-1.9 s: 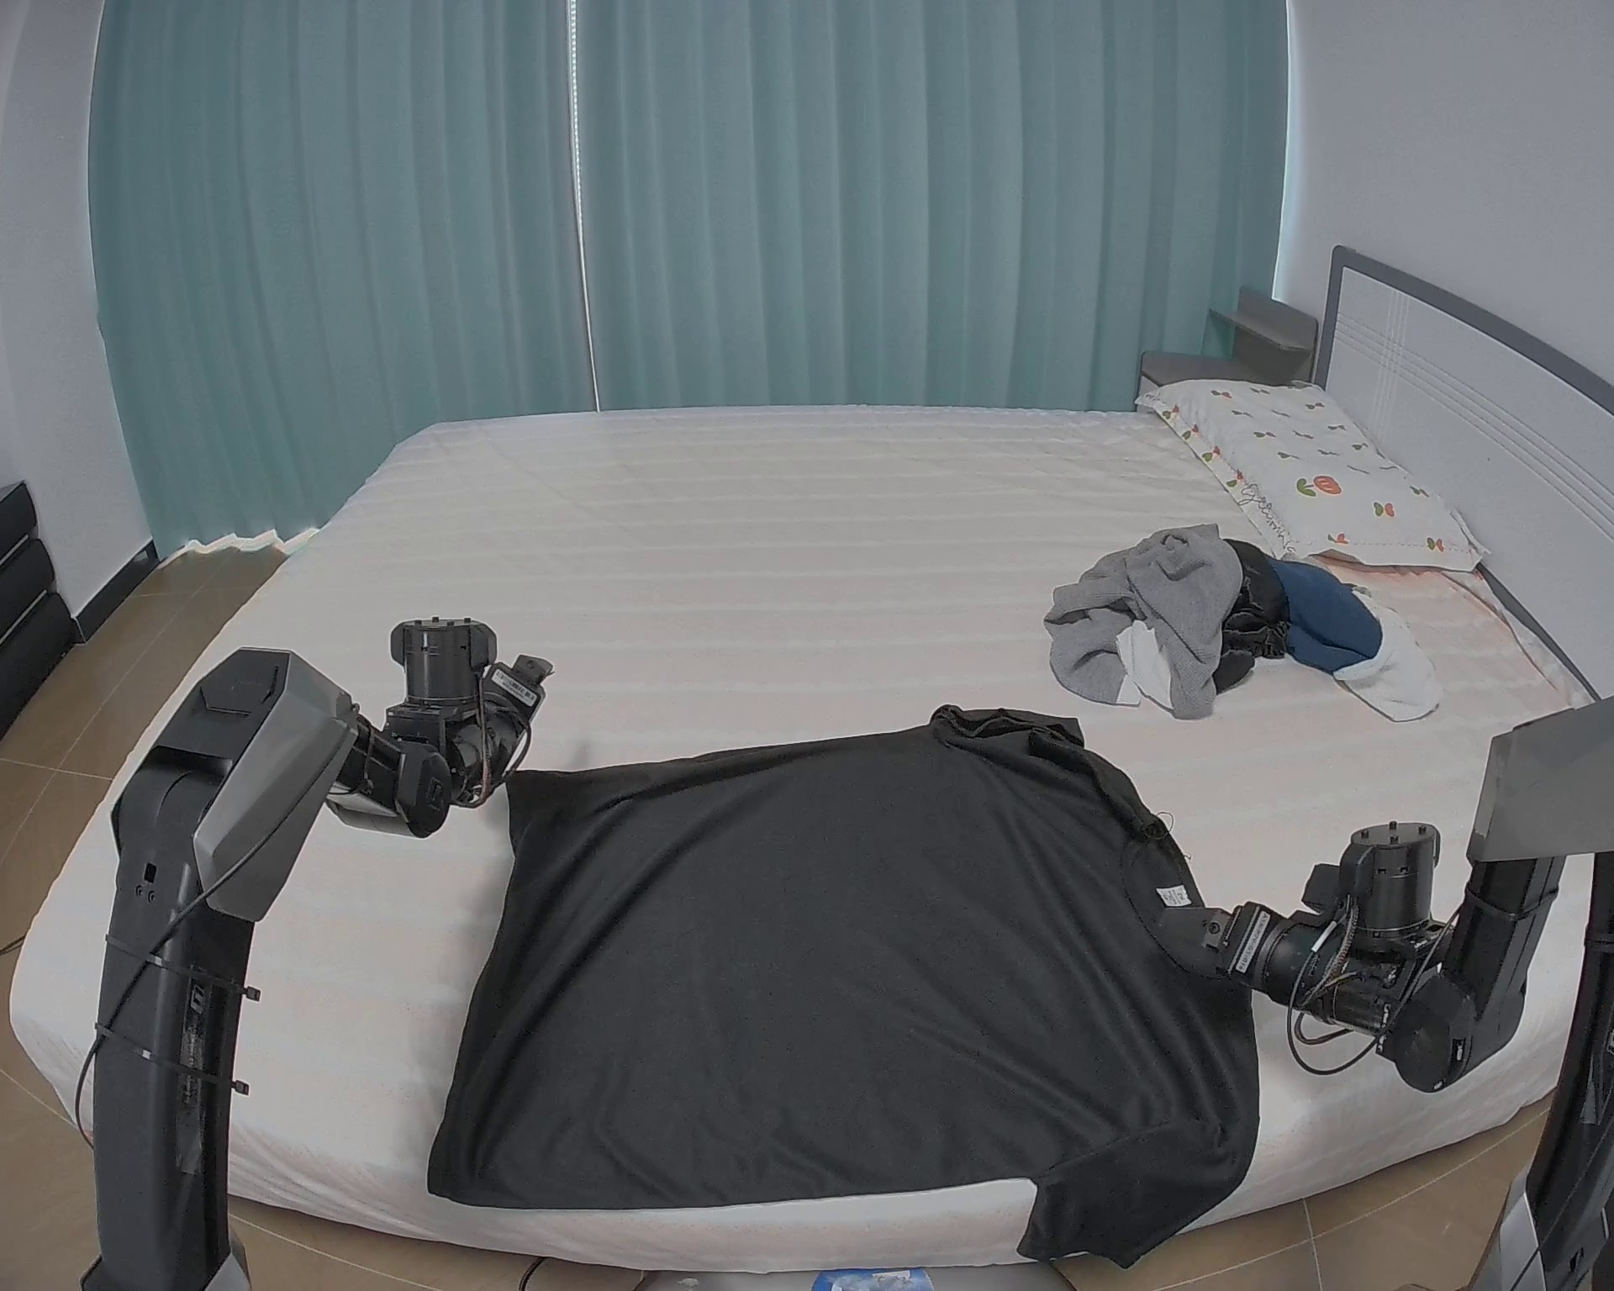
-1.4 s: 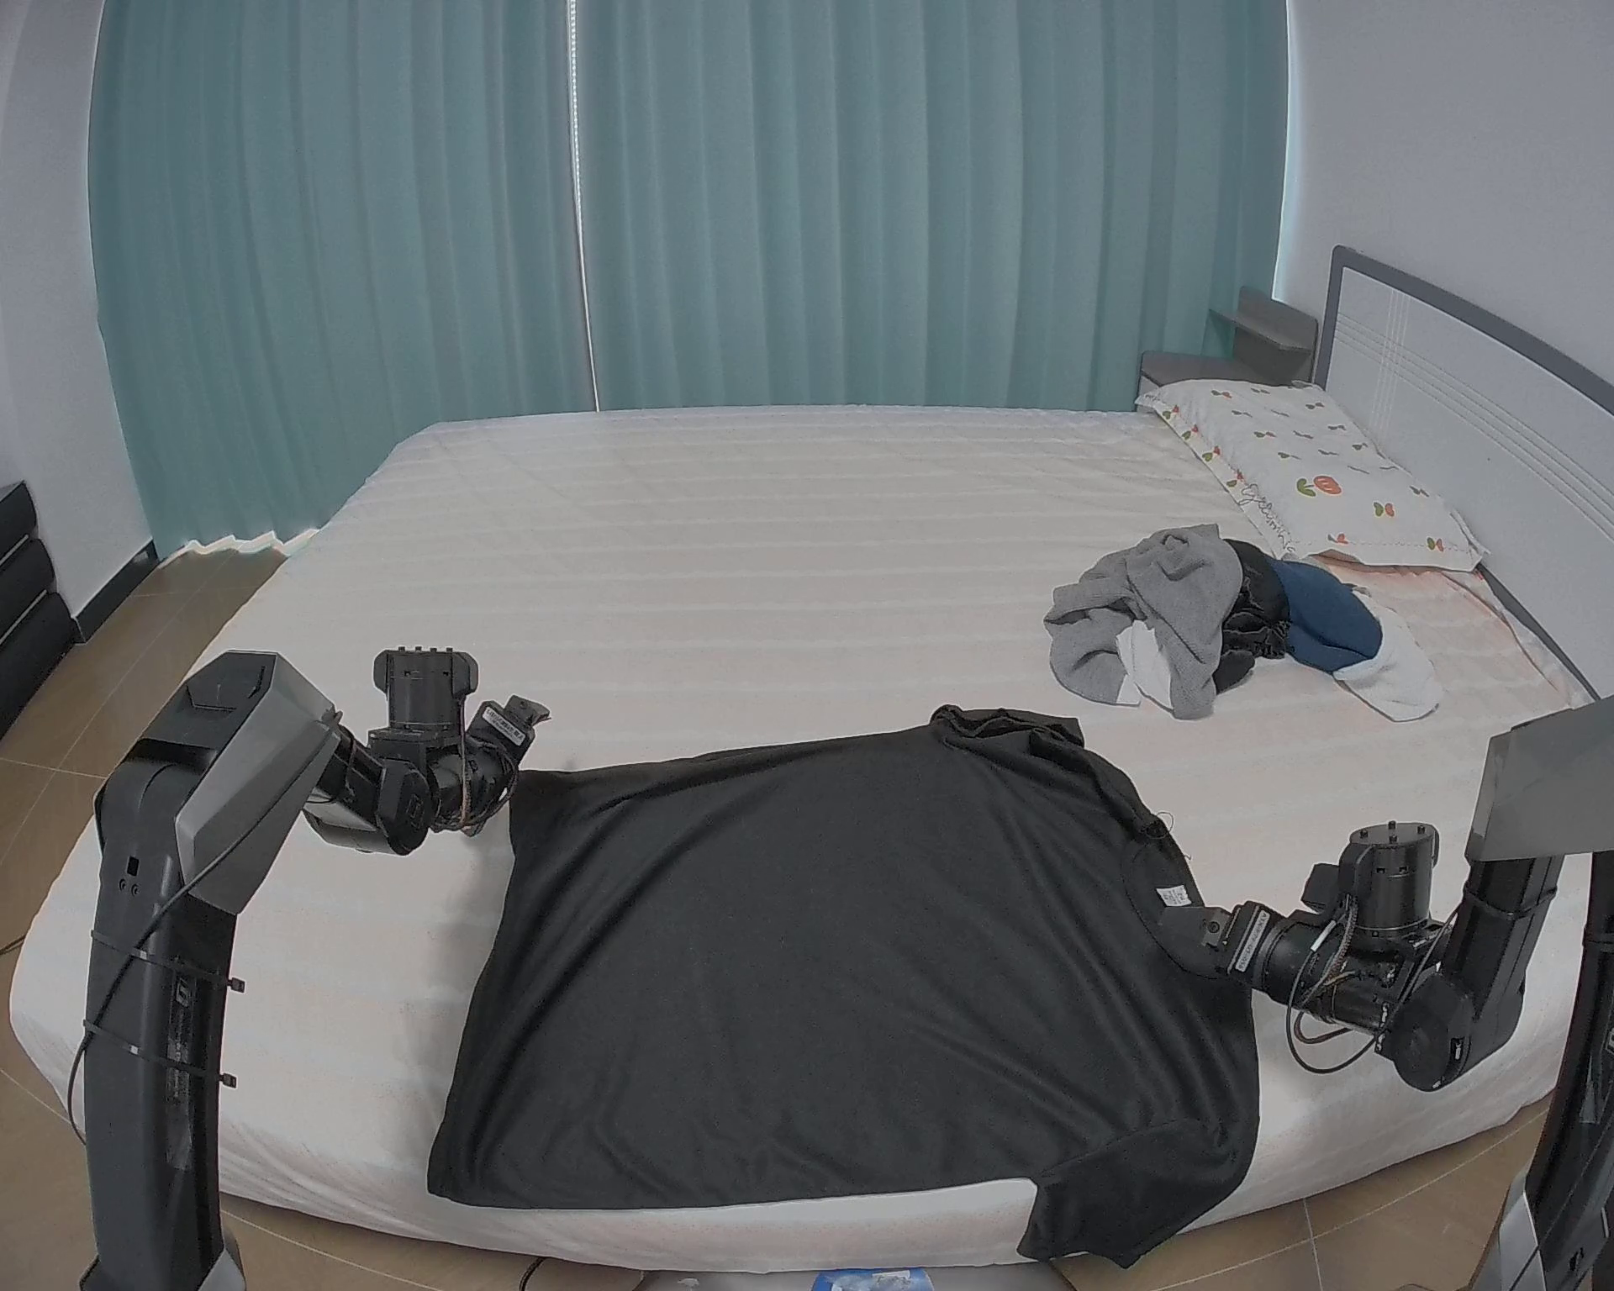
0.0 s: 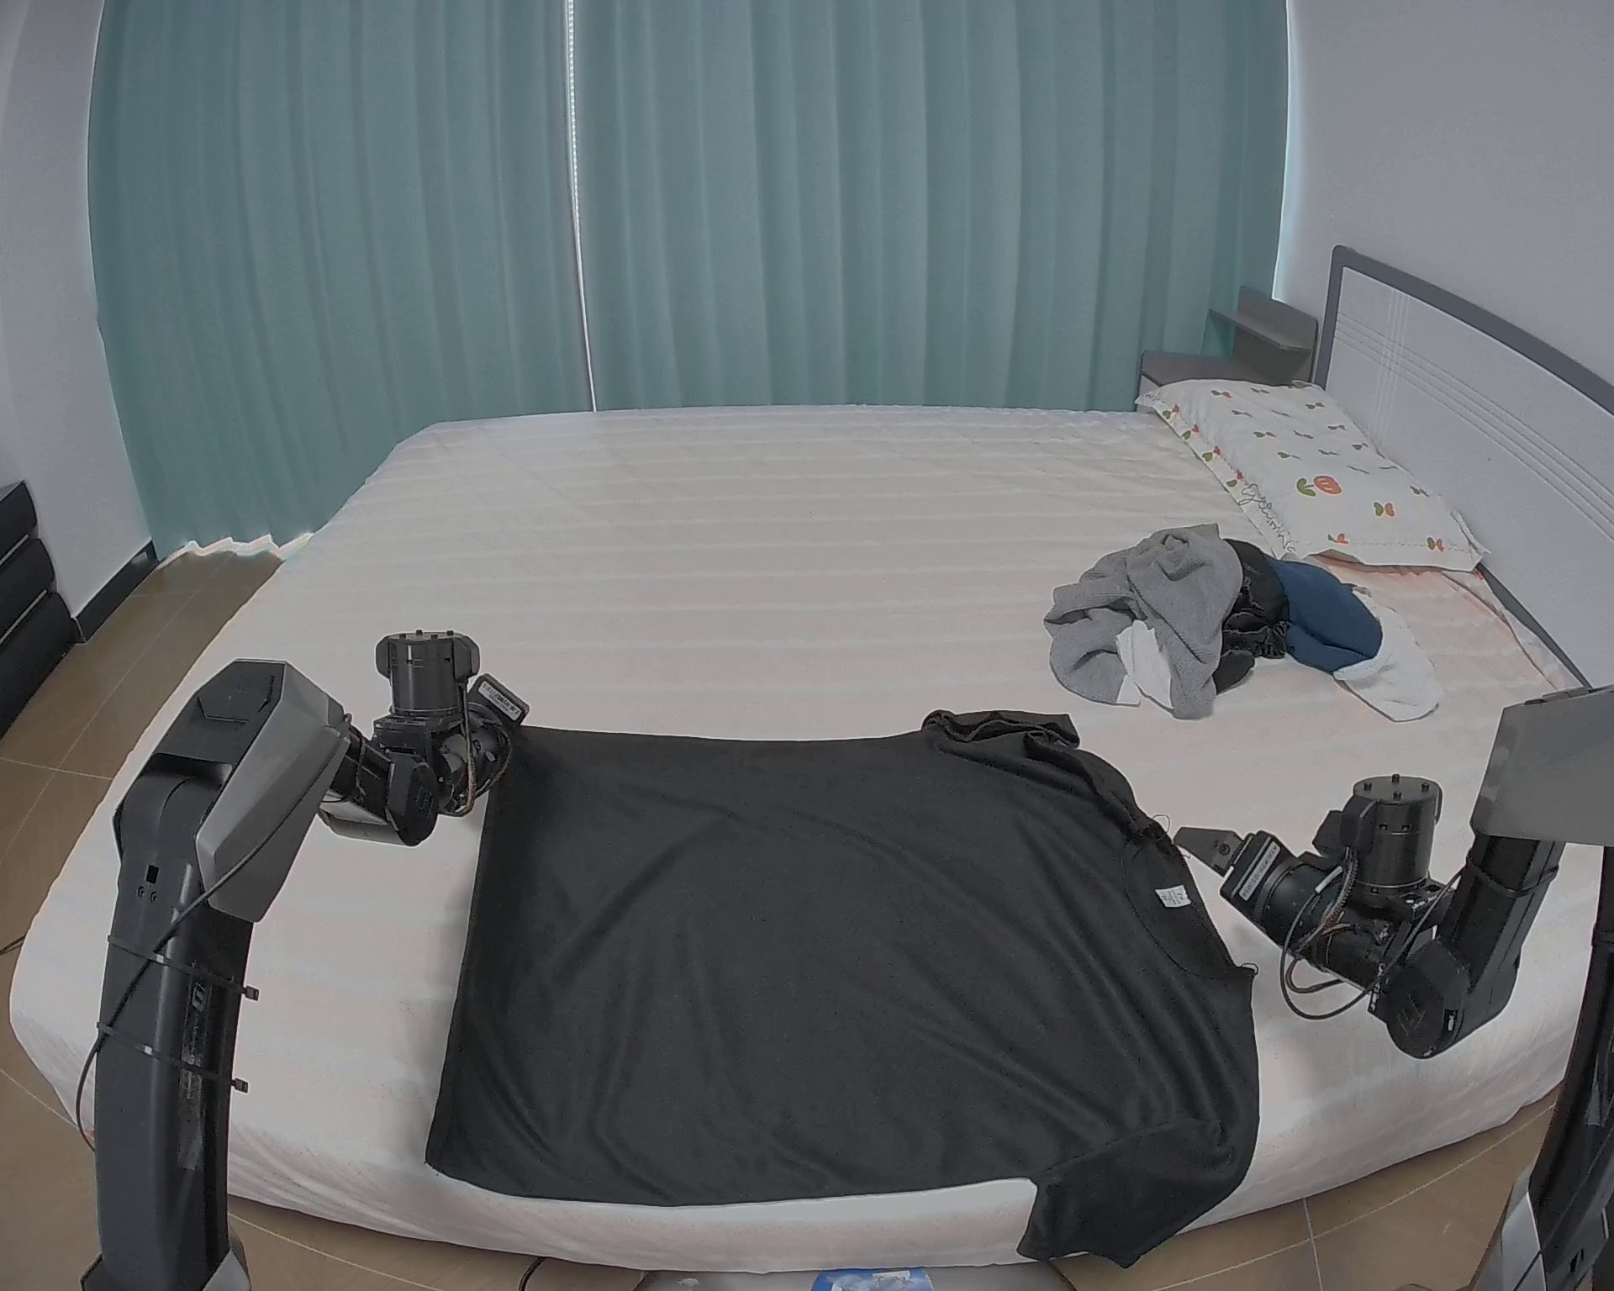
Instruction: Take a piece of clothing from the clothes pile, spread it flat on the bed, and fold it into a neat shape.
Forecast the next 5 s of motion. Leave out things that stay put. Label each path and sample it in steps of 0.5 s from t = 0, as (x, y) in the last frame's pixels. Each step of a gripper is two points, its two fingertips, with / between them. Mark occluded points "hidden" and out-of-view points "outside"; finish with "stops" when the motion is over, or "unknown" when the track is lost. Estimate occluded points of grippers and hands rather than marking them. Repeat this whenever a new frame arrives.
robot's left gripper: (489, 738)/(508, 709) (472, 770)/(516, 690) (470, 800)/(511, 715) stops
robot's right gripper: (1185, 815)/(1248, 876) (1120, 757)/(1191, 818) (1062, 724)/(1149, 753) (1101, 739)/(1107, 740) (1144, 722)/(1148, 724) (1132, 723)/(1191, 750) (1088, 683)/(1164, 723) (1053, 693)/(1134, 719) (1095, 697)/(1099, 699) (1083, 693)/(1113, 704) (1053, 700)/(1129, 724)

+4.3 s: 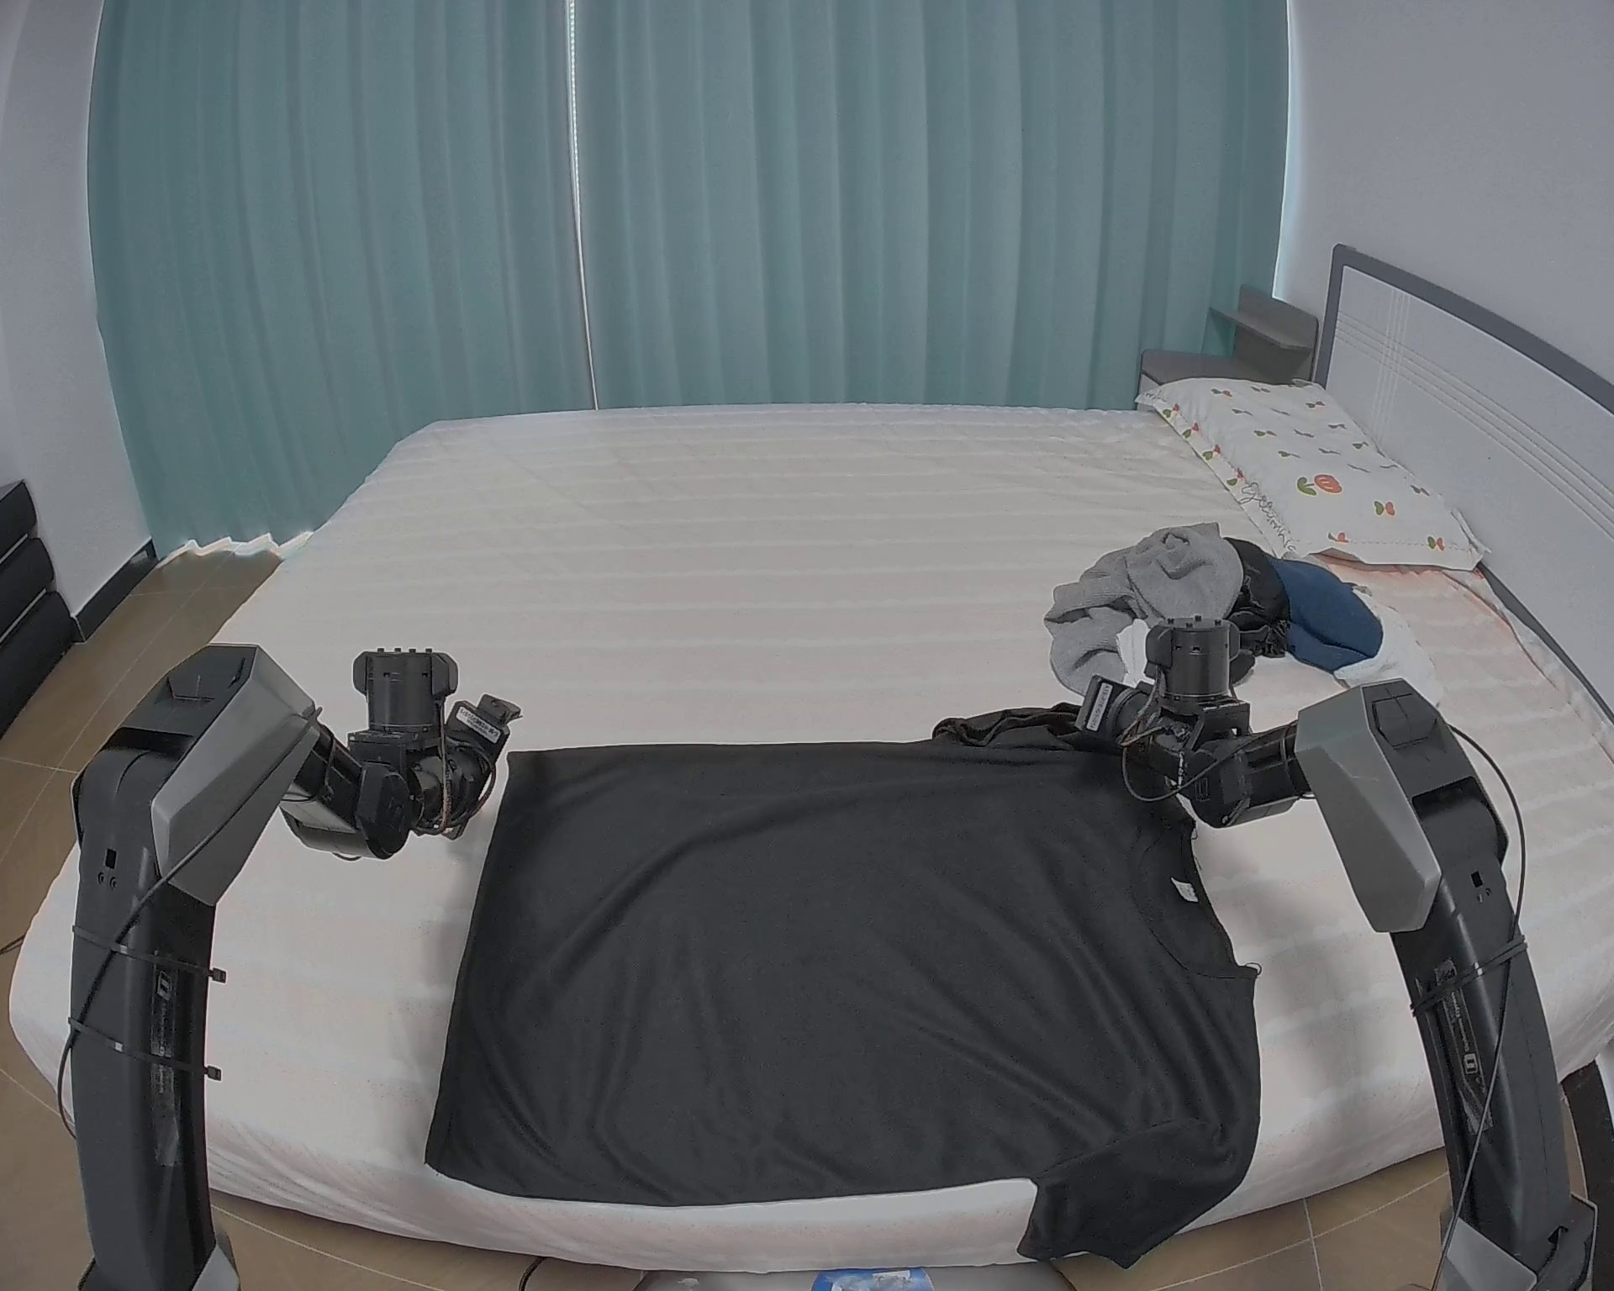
robot's left gripper: (473, 801)/(515, 716) (472, 799)/(515, 714) (473, 798)/(515, 713) (477, 797)/(522, 715) (500, 795)/(548, 714) (512, 787)/(560, 708) (502, 784)/(552, 708) (523, 765)/(540, 743) (505, 736)/(508, 732) stops
robot's right gripper: (1101, 691)/(1106, 692) (1052, 689)/(1133, 715) (1090, 713)/(1095, 715) (1107, 701)/(1111, 703) (1127, 675)/(1131, 677) (1132, 679)/(1136, 681) (1126, 685)/(1130, 686) (1121, 685)/(1125, 686) (1129, 666)/(1133, 668) stops

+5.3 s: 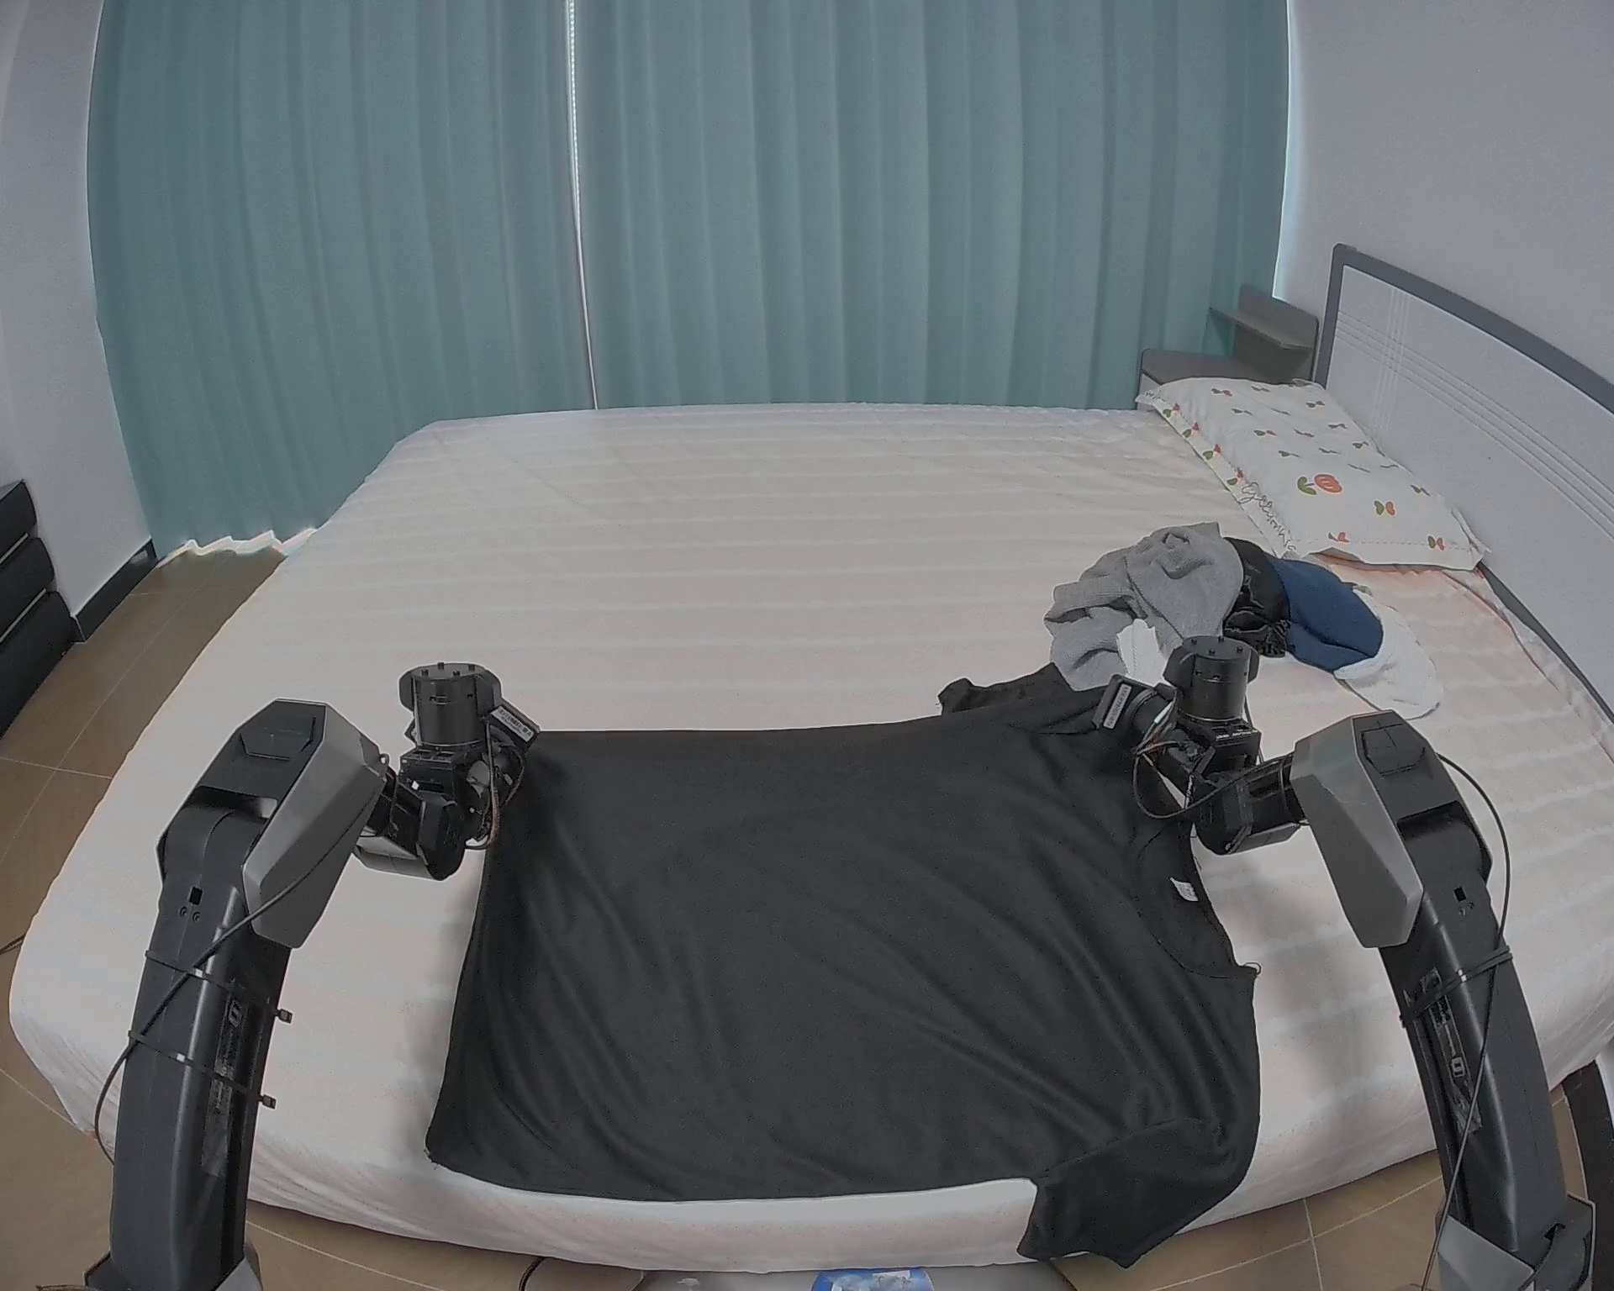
black T-shirt: (865, 956) (865, 958) (865, 958) (865, 958) (867, 944) (869, 900) (856, 878) (830, 881) (812, 885) stops
robot's left gripper: (500, 738)/(502, 734) (479, 772)/(530, 700) (463, 784)/(517, 708) (463, 806)/(523, 722) (458, 997)/(518, 902) (461, 1040)/(514, 944) (468, 1045)/(520, 948) (420, 1028)/(484, 948) (391, 1053)/(464, 1004) (393, 1049)/(469, 1006) (397, 1034)/(469, 983)
robot's right gripper: (1122, 680)/(1126, 682) (1088, 672)/(1162, 701) (1131, 649)/(1202, 694) (1181, 734)/(1251, 788) (1230, 941)/(1290, 999) (1246, 984)/(1303, 1038) (1240, 982)/(1298, 1034) (1200, 954)/(1262, 1003) (1186, 983)/(1250, 1030) (1187, 989)/(1251, 1036) (1190, 971)/(1253, 1018)

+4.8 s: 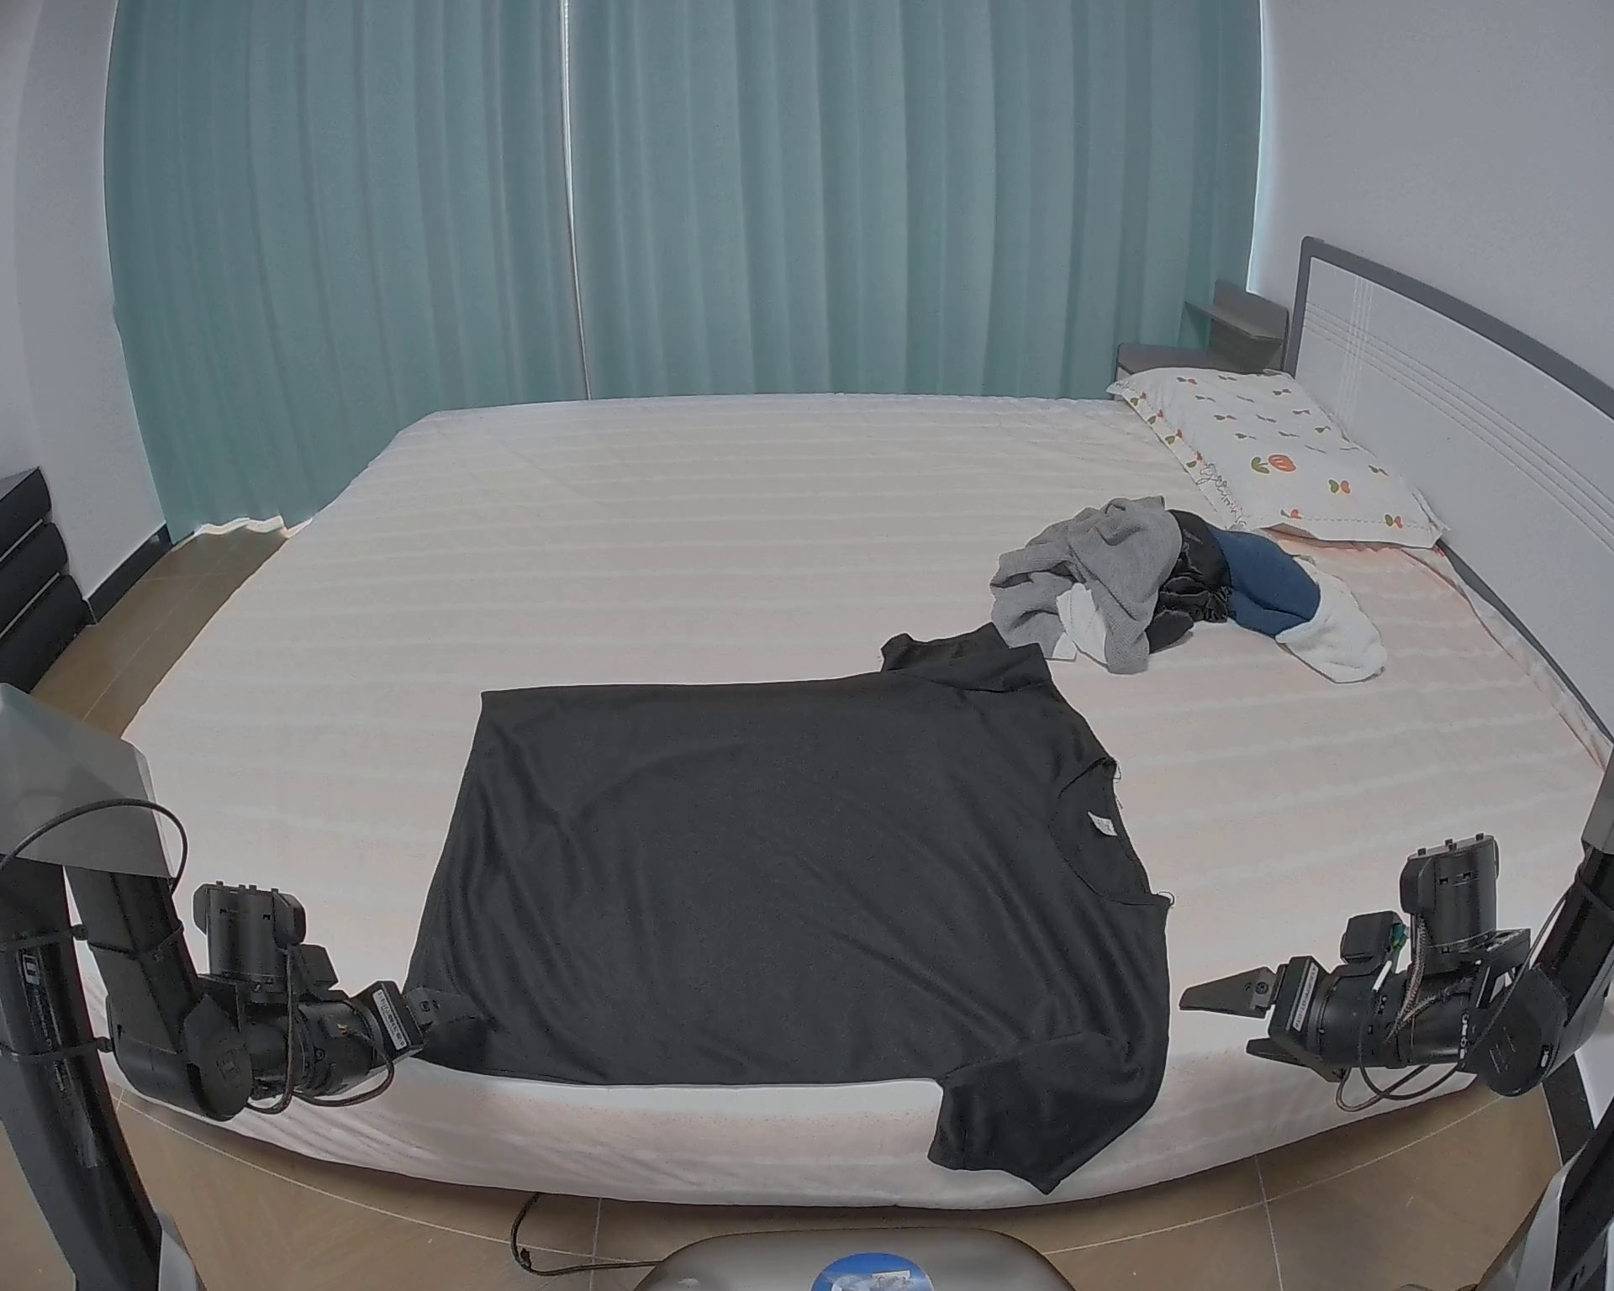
robot's left gripper: (394, 1049)/(470, 1005) (400, 1040)/(470, 986) (423, 1030)/(428, 1026) (406, 1029)/(411, 1025) stops
robot's right gripper: (1188, 983)/(1252, 1030) (1190, 974)/(1252, 1021) (1189, 982)/(1251, 1029) (1170, 976)/(1237, 1020) (1122, 937)/(1190, 985) (1151, 916)/(1154, 918) (1140, 862)/(1144, 864) (1133, 819)/(1137, 822) (1123, 827)/(1192, 877) (1127, 917)/(1192, 962) (1085, 963)/(1151, 1002)

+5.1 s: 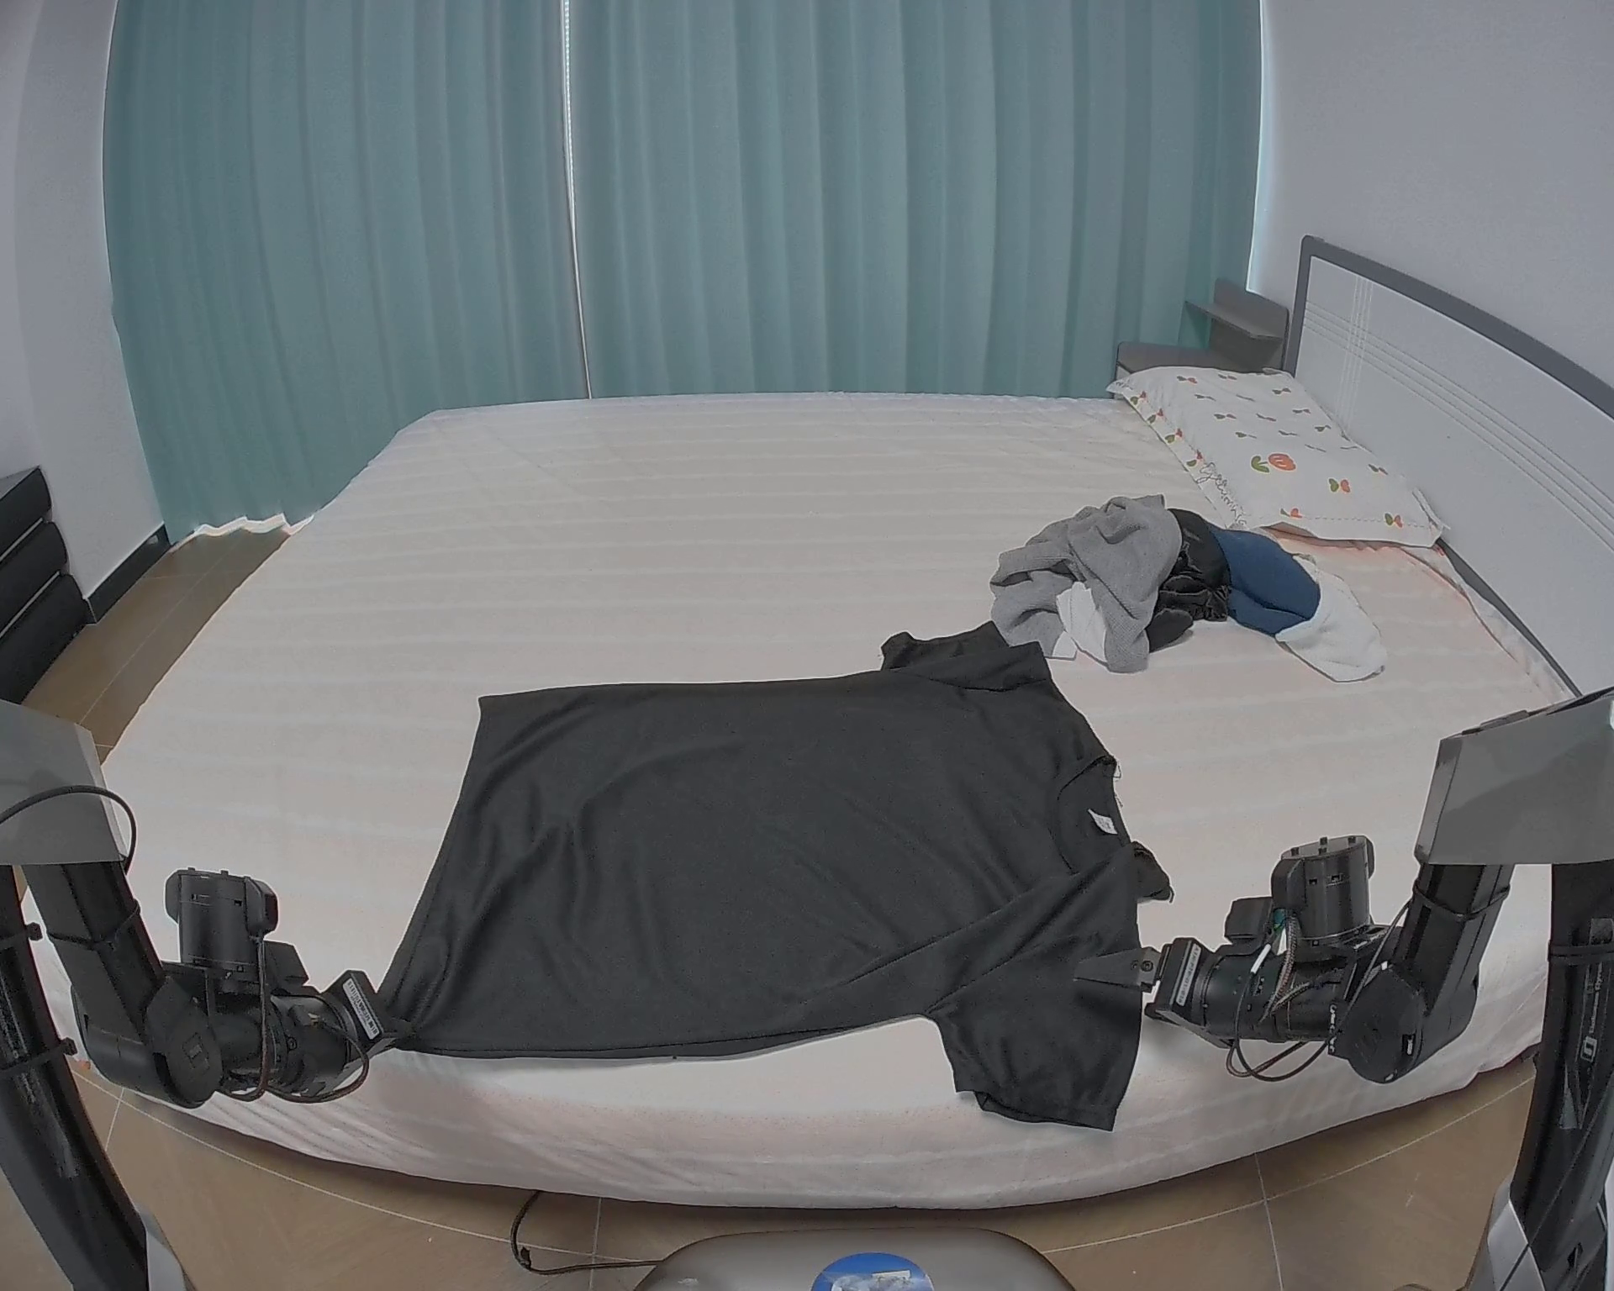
black T-shirt: (804, 867) (804, 867) (810, 875) (812, 892) (812, 912) (812, 932) (810, 953) (810, 959) (813, 934) (817, 902) (817, 899)
robot's left gripper: (405, 1036)/(410, 1032) (404, 1035)/(409, 1031) (401, 1038)/(406, 1035) (385, 1058)/(391, 1055) (377, 1079)/(384, 1077) (369, 1104)/(375, 1104) (363, 1132)/(370, 1132) (355, 1137)/(361, 1138) (348, 1043)/(355, 1041) (368, 970)/(374, 967) (359, 980)/(365, 977)
robot's right gripper: (1079, 956)/(1144, 997) (1108, 993)/(1117, 998) (1159, 1023)/(1162, 1024) (1185, 1065)/(1189, 1066) (1186, 1110)/(1190, 1111) (1196, 1144)/(1200, 1144) (1210, 1170)/(1214, 1169) (1219, 1161)/(1223, 1160) (1221, 1048)/(1225, 1048) (1211, 959)/(1215, 959) (1210, 929)/(1214, 930)

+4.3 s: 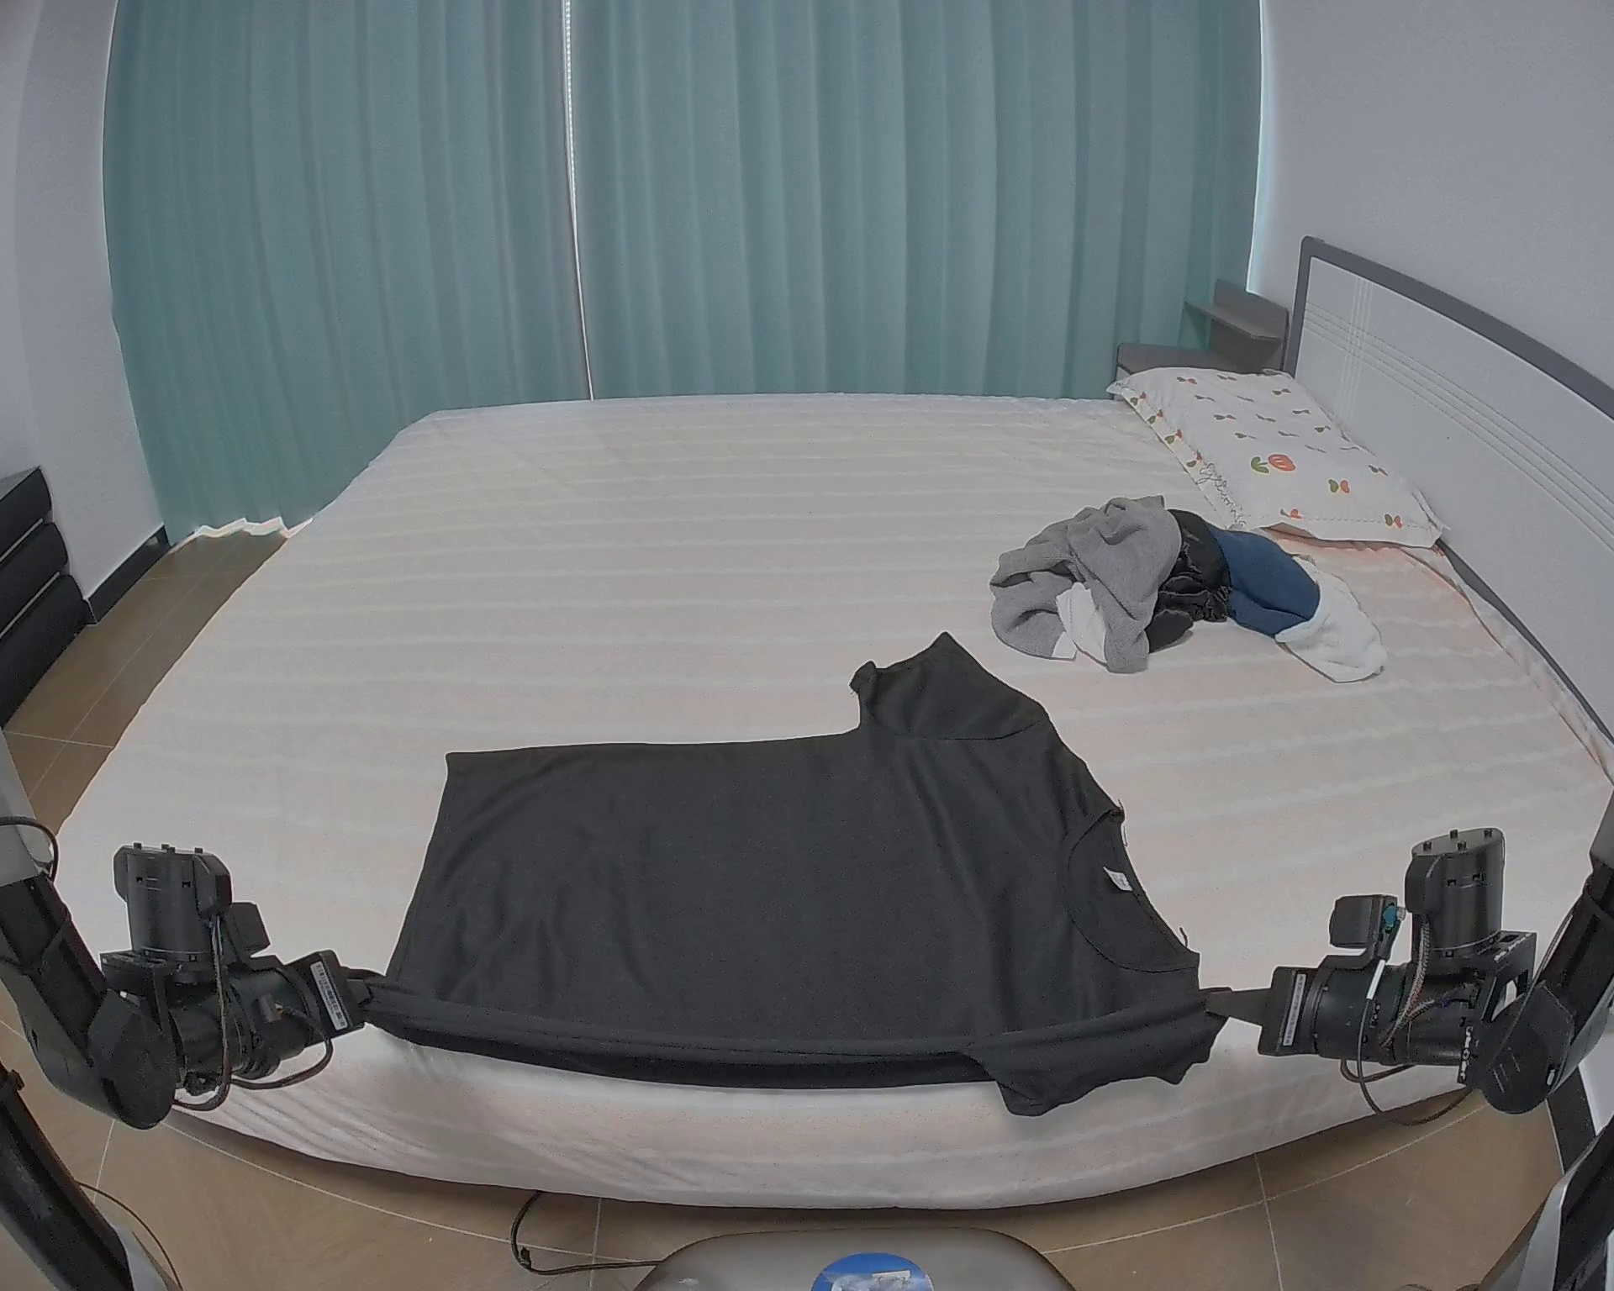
robot's left gripper: (357, 985)/(363, 982) (362, 960)/(368, 957) (355, 978)/(361, 975) (373, 953)/(379, 950) (406, 945)/(412, 942) (418, 952)/(428, 945) (386, 970)/(464, 911) (386, 959)/(439, 870) stops
robot's right gripper: (1216, 983)/(1220, 983) (1209, 930)/(1213, 931) (1207, 927)/(1211, 928) (1182, 905)/(1187, 906) (1151, 881)/(1155, 882) (1144, 883)/(1149, 885) (1111, 847)/(1184, 890) (1096, 917)/(1174, 983) (1078, 925)/(1149, 1002) (1078, 928)/(1147, 1003) (1118, 962)/(1128, 972)

